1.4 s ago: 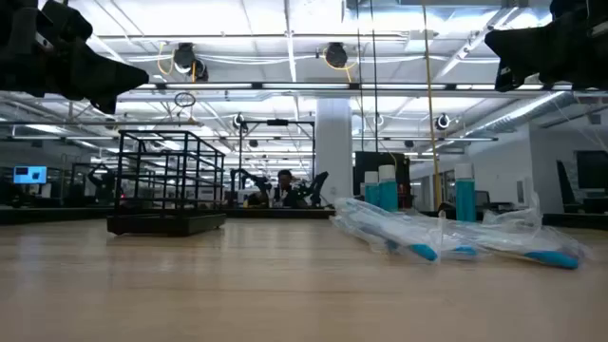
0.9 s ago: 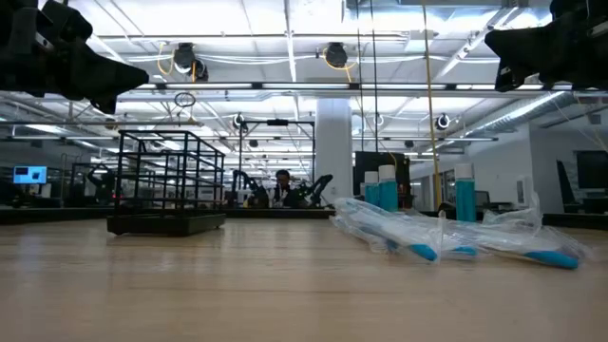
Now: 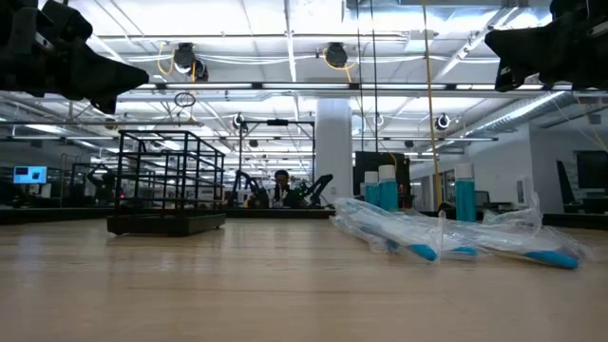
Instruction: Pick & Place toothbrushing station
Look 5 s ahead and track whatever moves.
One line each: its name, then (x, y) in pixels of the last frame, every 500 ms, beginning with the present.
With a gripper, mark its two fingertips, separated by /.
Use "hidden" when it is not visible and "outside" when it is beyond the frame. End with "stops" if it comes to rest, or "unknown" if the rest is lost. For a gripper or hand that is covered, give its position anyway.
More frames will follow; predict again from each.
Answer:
robot's right gripper: (491, 48)/(491, 48) (491, 48)/(491, 48) (491, 48)/(491, 48) (491, 48)/(491, 48) (491, 43)/(491, 43) (491, 44)/(491, 44) (478, 102)/(472, 110) (514, 115)/(501, 136) (512, 209)/(515, 213) (489, 210)/(497, 214) (477, 209)/(486, 211)

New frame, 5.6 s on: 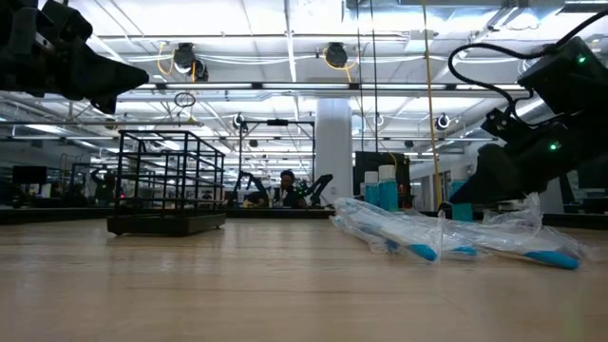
blue mouthwash bottle: (461, 195) (461, 195) (454, 187) (413, 125) (373, 87) (340, 85) (331, 87) (333, 90) stops
robot's left gripper: (149, 79)/(147, 77) (149, 79)/(147, 77) (149, 79)/(147, 77) (149, 79)/(147, 77) (149, 49)/(147, 46) (158, 59)/(156, 55) (205, 61)/(203, 50) (320, 47)/(320, 18) (351, 74)/(354, 54) (340, 64)/(341, 49) (338, 69)/(338, 54)
robot's right gripper: (456, 200)/(469, 201) (452, 201)/(465, 200) (448, 190)/(452, 190) (414, 113)/(416, 118) (353, 50)/(351, 57) (325, 76)/(324, 83) (318, 77)/(317, 84) (321, 85)/(320, 92) stops

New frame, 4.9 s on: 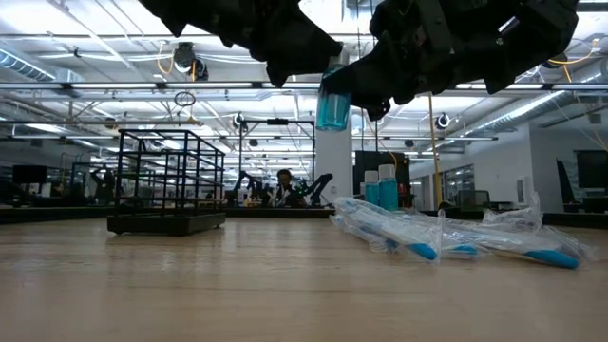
blue mouthwash bottle: (334, 90) (334, 90) (334, 90) (334, 90) (332, 85) (321, 60) (282, 74) (236, 99) (200, 97) (181, 124) (171, 146)
robot's left gripper: (338, 67)/(338, 53) (343, 60)/(343, 45) (346, 72)/(347, 58) (349, 62)/(350, 52) (348, 56)/(349, 46) (304, 44)/(305, 37) (292, 41)/(294, 34) (237, 73)/(239, 69) (191, 66)/(193, 62) (177, 96)/(178, 93) (180, 119)/(182, 118)
robot's right gripper: (323, 86)/(321, 93) (323, 86)/(321, 93) (323, 86)/(321, 93) (323, 86)/(321, 93) (323, 83)/(321, 95) (334, 56)/(330, 77) (345, 47)/(339, 71) (352, 49)/(346, 73) (353, 51)/(346, 75) stops

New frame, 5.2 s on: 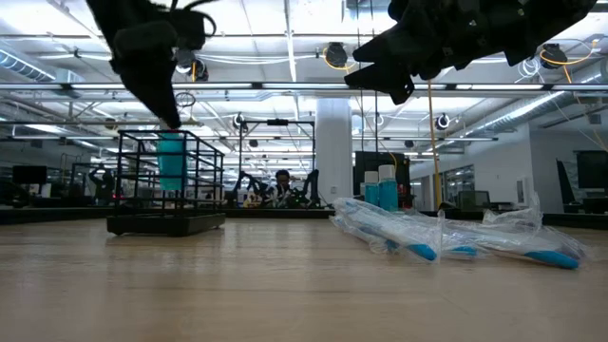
blue mouthwash bottle: (170, 152) (168, 180) stops
robot's left gripper: (174, 131)/(176, 130) (175, 154)/(177, 152) (173, 156)/(179, 151) (181, 137)/(185, 128) (210, 70)/(212, 58) (203, 55)/(206, 40) (203, 57)/(209, 46) stops
robot's right gripper: (354, 55)/(347, 78) (354, 54)/(347, 78) (354, 54)/(347, 78) (357, 64)/(351, 87) (378, 97)/(369, 113) (408, 151)/(410, 152) (413, 190)/(414, 193) (399, 209)/(396, 211) (394, 202)/(386, 205) (383, 197)/(380, 196) (379, 191)/(378, 191)

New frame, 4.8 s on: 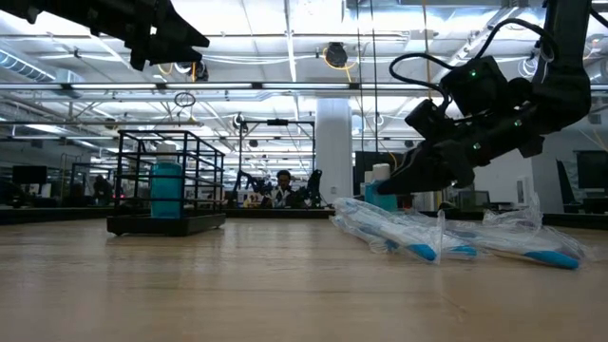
blue mouthwash bottle: (384, 192) (382, 192) (383, 193) (384, 193) (385, 193) (384, 193) (366, 176) (336, 147) (313, 124) stops
robot's left gripper: (204, 57)/(210, 44) (206, 55)/(211, 40) (206, 55)/(211, 40) (207, 53)/(211, 37) (207, 54)/(211, 38) (206, 58)/(209, 43) (205, 59)/(209, 43) (233, 64)/(236, 47) (285, 85)/(290, 70) (305, 93)/(309, 81) (318, 95)/(324, 81)
robot's right gripper: (380, 193)/(378, 192) (378, 193)/(377, 193) (379, 197)/(380, 197) (384, 206)/(386, 207) (383, 210)/(387, 211) (374, 231)/(378, 230) (372, 226)/(374, 227) (317, 181)/(317, 184) (286, 145)/(286, 148) stops

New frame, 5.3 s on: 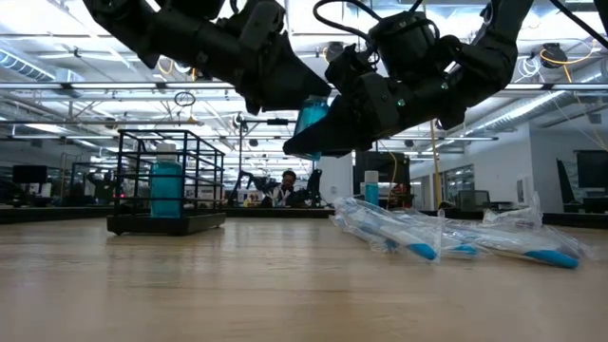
blue mouthwash bottle: (166, 183) (166, 183) (166, 183) (166, 183) (166, 183) (163, 183) (155, 182) stops
blue mouthwash bottle: (312, 122) (312, 124) (298, 85) (257, 61) (206, 99) (192, 127) (183, 141) (176, 162) (178, 175) (180, 182) (180, 182)
robot's left gripper: (323, 105)/(330, 92) (324, 103)/(330, 93) (322, 81)/(325, 74) (259, 28)/(261, 21) (212, 86)/(215, 80) (201, 107)/(204, 101) (198, 117)/(200, 112) (183, 140)/(185, 136) (183, 140)/(185, 133) (183, 139)/(187, 128) (199, 103)/(203, 90)
robot's right gripper: (287, 147)/(286, 150) (288, 148)/(287, 151) (286, 143)/(286, 148) (296, 145)/(294, 154) (309, 113)/(308, 125) (311, 116)/(309, 128) (311, 117)/(309, 129) (311, 117)/(309, 129) (310, 120)/(310, 130) (313, 126)/(312, 135) (339, 134)/(342, 139)

